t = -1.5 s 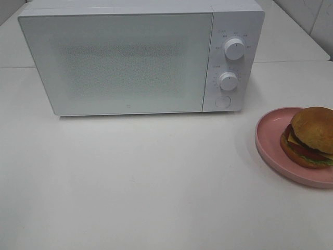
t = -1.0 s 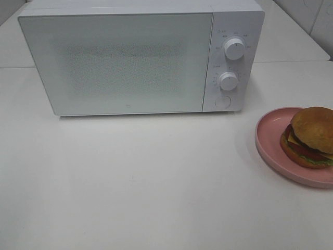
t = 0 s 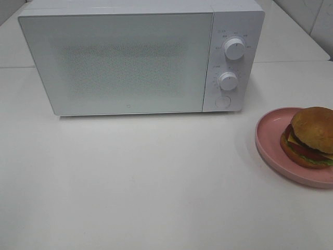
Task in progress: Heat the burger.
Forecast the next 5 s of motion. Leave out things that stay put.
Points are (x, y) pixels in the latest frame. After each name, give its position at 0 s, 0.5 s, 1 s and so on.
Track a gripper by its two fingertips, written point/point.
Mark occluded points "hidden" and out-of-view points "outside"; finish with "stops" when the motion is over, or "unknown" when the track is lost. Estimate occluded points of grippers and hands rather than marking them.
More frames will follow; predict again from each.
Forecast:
right gripper: outside outside outside outside outside outside (312, 49)/(314, 37) (237, 60)/(238, 52) (197, 97)/(198, 91) (196, 106)/(197, 101) (203, 100)/(205, 96)

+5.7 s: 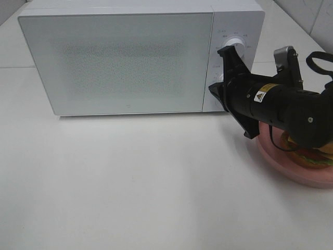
white microwave door: (122, 64) (122, 64) (122, 64) (122, 64) (122, 64) (122, 64) (112, 83) (88, 109) (74, 119) (70, 121) (68, 123)
right gripper: (209, 90)/(210, 86) (213, 102)/(214, 99) (218, 104)/(219, 100) (222, 100)/(222, 97) (222, 103)/(223, 100) (221, 103)/(221, 100) (220, 103)/(220, 100) (217, 104)/(218, 101) (206, 98)/(208, 94) (189, 87)/(191, 83) (174, 84)/(176, 77)

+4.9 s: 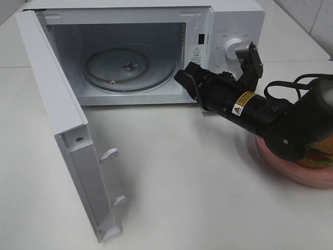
right gripper: (175, 79)/(178, 74) (172, 103)/(170, 87) (189, 118)/(188, 95) (226, 128)/(237, 112) (248, 151)/(267, 147) (239, 149)/(278, 138) (238, 160)/(276, 144) (244, 171)/(277, 153) (246, 171)/(273, 153) (245, 170)/(271, 153) (254, 170)/(272, 157)

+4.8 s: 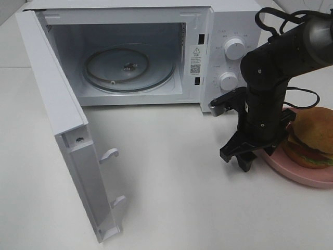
pink plate: (306, 147) (306, 143) (307, 146) (300, 153) (282, 158) (240, 154) (204, 151) (171, 133) (157, 119) (147, 107) (129, 92)
burger: (312, 137) (311, 132) (313, 135) (308, 141) (291, 145) (244, 138) (205, 132) (174, 116) (160, 103) (151, 93) (133, 77)
right gripper: (246, 171)/(270, 155) (266, 169)/(274, 161) (273, 170)/(278, 163) (270, 175)/(275, 169) (261, 182)/(265, 176) (237, 186)/(239, 180) (220, 184)/(222, 178) (200, 165)/(203, 159) (188, 149)/(191, 143) (178, 134)/(181, 129) (160, 116)/(162, 111)

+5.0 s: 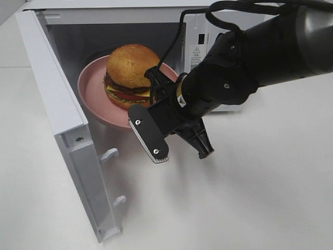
pink plate: (129, 92) (118, 90) (119, 79) (136, 72) (139, 75) stops
burger: (133, 77) (123, 73) (125, 65) (142, 59) stops
right gripper: (160, 116)/(162, 111) (146, 113)/(148, 107) (138, 101)/(140, 96) (145, 96)/(148, 90) (142, 97)/(146, 89) (140, 102)/(156, 86) (139, 107)/(167, 88) (146, 104)/(178, 87) (160, 90)/(194, 73) (173, 77)/(210, 59) (261, 80)/(287, 63)

